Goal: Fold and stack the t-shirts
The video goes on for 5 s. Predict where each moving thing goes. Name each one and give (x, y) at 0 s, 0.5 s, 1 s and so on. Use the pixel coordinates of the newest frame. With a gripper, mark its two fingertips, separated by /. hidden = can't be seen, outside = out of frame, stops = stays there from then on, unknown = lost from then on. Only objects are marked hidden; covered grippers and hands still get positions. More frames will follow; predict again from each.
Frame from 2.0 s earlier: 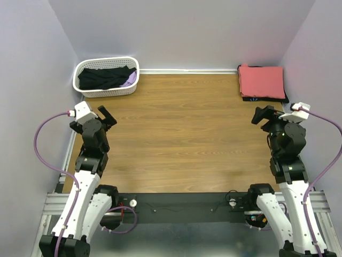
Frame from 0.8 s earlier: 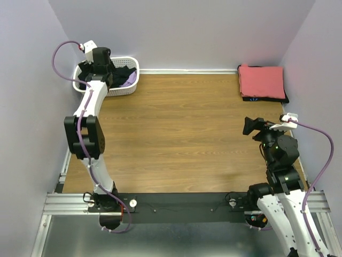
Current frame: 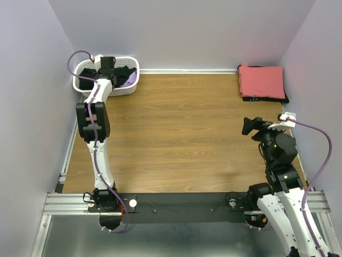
black t-shirt: (105, 78) (113, 73) (123, 67) (136, 70) (157, 99) (179, 128) (194, 149) (194, 149) (194, 148) (179, 123) (176, 117)
robot's left gripper: (103, 86)/(106, 84) (98, 73)/(98, 73) (89, 38)/(89, 38) (136, 23)/(136, 23) (148, 94)/(162, 93) (146, 128)/(160, 127) (155, 139)/(168, 141) (157, 143)/(169, 145) (161, 147)/(161, 147) (123, 102)/(123, 102) (115, 99)/(115, 99)
robot's right gripper: (246, 117)/(265, 121) (246, 117)/(265, 121) (246, 117)/(265, 121) (246, 117)/(265, 121) (236, 119)/(254, 120) (209, 133)/(223, 133) (216, 140)/(220, 140) (222, 135)/(222, 135) (225, 133)/(225, 133) (247, 108)/(247, 108) (249, 104)/(249, 104)

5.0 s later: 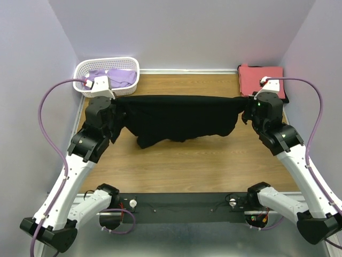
black t-shirt: (176, 117) (173, 115) (174, 121) (180, 132) (180, 134) (181, 134) (171, 129) (156, 121) (170, 126) (191, 139) (194, 141)
robot's left gripper: (116, 100)/(116, 100) (114, 90)/(114, 90) (150, 63)/(154, 63) (144, 92)/(160, 93) (122, 121)/(138, 119) (151, 149)/(164, 150) (163, 153)/(169, 154) (156, 108)/(156, 108) (186, 104)/(186, 104) (216, 128)/(230, 138) (153, 132)/(169, 132)
robot's right gripper: (249, 104)/(249, 104) (246, 104)/(246, 104) (211, 141)/(211, 141) (208, 140)/(220, 137) (191, 156)/(200, 152) (197, 146)/(208, 142) (209, 139)/(220, 138) (206, 139)/(216, 138) (220, 117)/(232, 118) (250, 112)/(262, 117) (209, 133)/(219, 131)

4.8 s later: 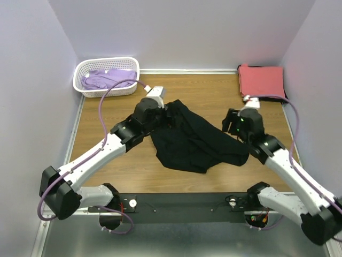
black t-shirt: (194, 141) (194, 141) (194, 141) (183, 133) (179, 127) (178, 122) (178, 122) (180, 124) (182, 126) (185, 128) (185, 128)
robot's left gripper: (167, 118)/(182, 119) (150, 140)/(165, 140) (159, 139)/(163, 139) (140, 128)/(140, 128) (135, 124)/(137, 123) (134, 125)/(137, 125) (135, 125)/(135, 125) (133, 125)/(133, 125) (131, 126)/(131, 126) (122, 120)/(137, 118) (126, 133)/(140, 131)
robot's right gripper: (223, 121)/(236, 122) (203, 141)/(212, 139) (205, 140)/(207, 140) (233, 109)/(233, 109) (227, 91)/(235, 93) (173, 124)/(181, 119) (171, 128)/(172, 127) (200, 134)/(200, 134) (225, 151)/(225, 151) (220, 151)/(228, 152) (196, 140)/(202, 139)

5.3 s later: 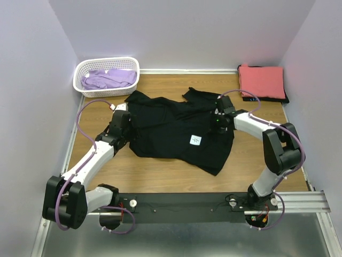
black t-shirt: (185, 128) (187, 127) (190, 126) (193, 124) (194, 124) (194, 124) (194, 124) (193, 124) (185, 125) (183, 126) (183, 119)
robot's left gripper: (126, 135)/(140, 132) (128, 137)/(139, 133) (134, 138)/(138, 137) (166, 118)/(170, 119) (164, 120)/(178, 122) (141, 127)/(153, 122) (148, 123)/(155, 119) (151, 119)/(151, 119) (110, 119)/(110, 119) (104, 129)/(104, 129) (105, 127)/(105, 127)
robot's right gripper: (206, 132)/(212, 133) (219, 126)/(224, 128) (220, 125)/(224, 128) (219, 125)/(223, 127) (219, 125)/(223, 127) (218, 125)/(223, 128) (218, 125)/(223, 128) (218, 125)/(223, 128) (219, 125)/(224, 127) (221, 132)/(228, 135) (222, 122)/(230, 125)

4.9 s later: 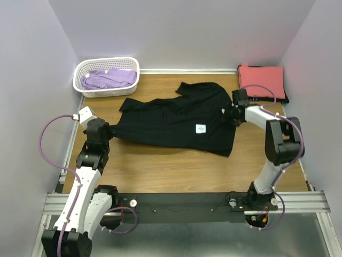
robot's left gripper: (105, 127)/(105, 127) (110, 125)/(110, 125) stops
robot's right gripper: (222, 122)/(230, 124) (226, 127)/(236, 130) (219, 138)/(227, 141) (213, 141)/(220, 143) (214, 149)/(214, 149) (214, 152)/(221, 154) (217, 137)/(227, 142) (214, 137)/(221, 142) (215, 137)/(215, 137) (216, 151)/(219, 152) (216, 150)/(216, 150)

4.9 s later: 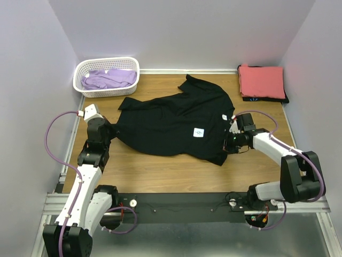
black t-shirt: (182, 121) (183, 124) (185, 133) (186, 132) (188, 126) (188, 116) (188, 114) stops
robot's right gripper: (217, 152)/(217, 152) (209, 170)/(209, 170) (207, 189)/(217, 187) (205, 163)/(215, 161) (215, 144)/(225, 146) (215, 118)/(225, 120) (213, 136)/(222, 139) (207, 140)/(216, 142) (202, 138)/(210, 140) (201, 136)/(209, 138) (196, 138)/(204, 138)

